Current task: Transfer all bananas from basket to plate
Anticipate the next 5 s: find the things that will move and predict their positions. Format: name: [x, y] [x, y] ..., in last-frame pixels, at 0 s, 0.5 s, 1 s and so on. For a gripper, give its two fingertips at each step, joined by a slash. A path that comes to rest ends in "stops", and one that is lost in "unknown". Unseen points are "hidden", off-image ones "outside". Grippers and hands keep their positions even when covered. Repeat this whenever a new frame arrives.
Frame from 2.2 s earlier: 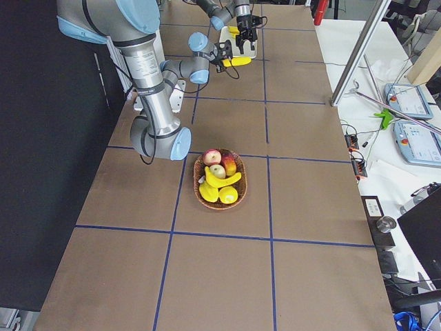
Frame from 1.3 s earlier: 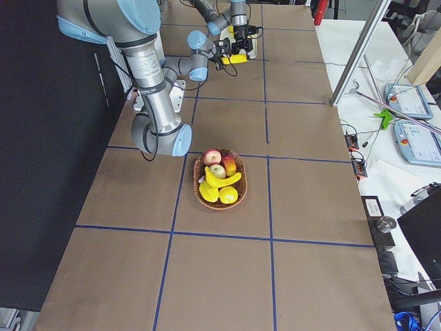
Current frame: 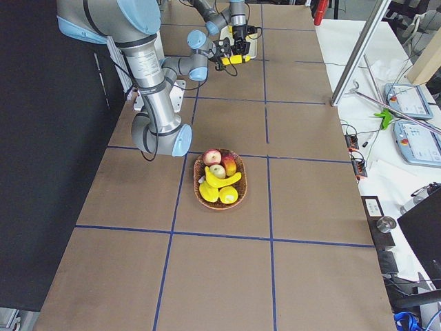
straighter yellow banana: [235, 59] [236, 55] [238, 52] [239, 48] [241, 43] [243, 39] stops
robot's left gripper: [239, 65]/[242, 65] [239, 65]/[243, 64] [245, 58]/[249, 57] [243, 50]/[247, 50] [243, 40]/[247, 40] [246, 35]/[249, 36] [247, 25]/[255, 28] [247, 22]/[255, 24] [241, 28]/[247, 30] [238, 31]/[244, 33] [237, 32]/[243, 34]
robot's right gripper: [223, 57]/[225, 66] [221, 54]/[223, 70] [226, 64]/[227, 80] [229, 88]/[231, 102] [228, 100]/[231, 115] [228, 100]/[231, 114] [227, 100]/[230, 114] [224, 112]/[228, 126] [214, 137]/[220, 152] [214, 160]/[221, 175] [215, 178]/[222, 193]

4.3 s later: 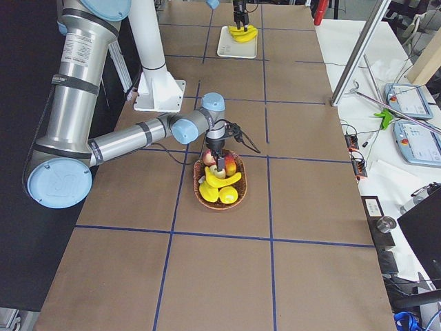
curved yellow banana: [221, 181] [221, 181] [221, 181] [221, 181] [220, 181] [219, 181] [223, 177] [227, 174] [235, 145] [239, 121] [241, 102]
robot's left gripper: [238, 31]/[245, 33] [237, 32]/[243, 34] [237, 32]/[243, 34] [237, 32]/[243, 34] [237, 32]/[243, 34] [237, 32]/[243, 34] [237, 32]/[243, 34] [237, 32]/[243, 34] [237, 35]/[243, 36] [238, 40]/[244, 41] [238, 45]/[247, 48]
robot's right gripper: [213, 154]/[219, 168] [215, 173]/[222, 187] [215, 179]/[222, 194] [213, 177]/[220, 190] [213, 179]/[217, 188] [213, 180]/[216, 187] [213, 179]/[217, 186] [221, 174]/[224, 181] [229, 149]/[233, 156] [238, 116]/[242, 122] [237, 94]/[240, 100]

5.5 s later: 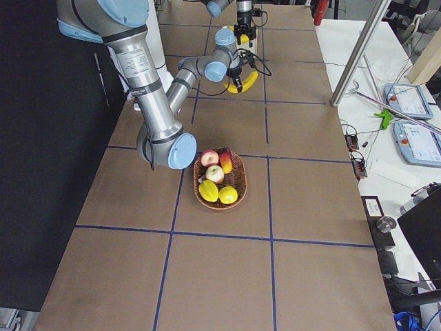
curved yellow banana: [242, 85] [242, 75] [241, 70] [241, 68] [240, 67] [239, 68] [239, 68] [240, 66] hidden hidden hidden
robot's left gripper: [239, 47]/[250, 49] [242, 51]/[254, 52] [243, 57]/[257, 58] [241, 61]/[255, 62] [241, 62]/[253, 64] [245, 64]/[250, 65] [245, 63]/[249, 64] [245, 63]/[249, 64] [243, 57]/[247, 58] [240, 45]/[243, 46] [242, 38]/[245, 40]
robot's right gripper: [237, 85]/[240, 91] [237, 77]/[239, 82] [236, 70]/[238, 75] [236, 67]/[238, 72] [236, 67]/[238, 72] [236, 67]/[238, 72] [234, 62]/[237, 71] [234, 60]/[237, 73] [233, 74]/[237, 86] [238, 89]/[244, 102] [240, 106]/[249, 119]

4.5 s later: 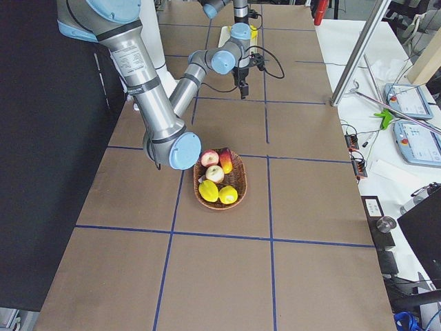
robot's left gripper: [240, 45]/[243, 47] [242, 38]/[245, 40] [245, 38]/[248, 40] [248, 30]/[253, 34] [248, 13]/[252, 17] [246, 0]/[244, 6] outside stops
robot's right gripper: [238, 89]/[244, 101] [240, 105]/[249, 118] [239, 111]/[249, 124] [237, 111]/[247, 124] [237, 122]/[248, 136] [236, 150]/[249, 165] [231, 179]/[241, 199] [223, 202]/[228, 225] stops

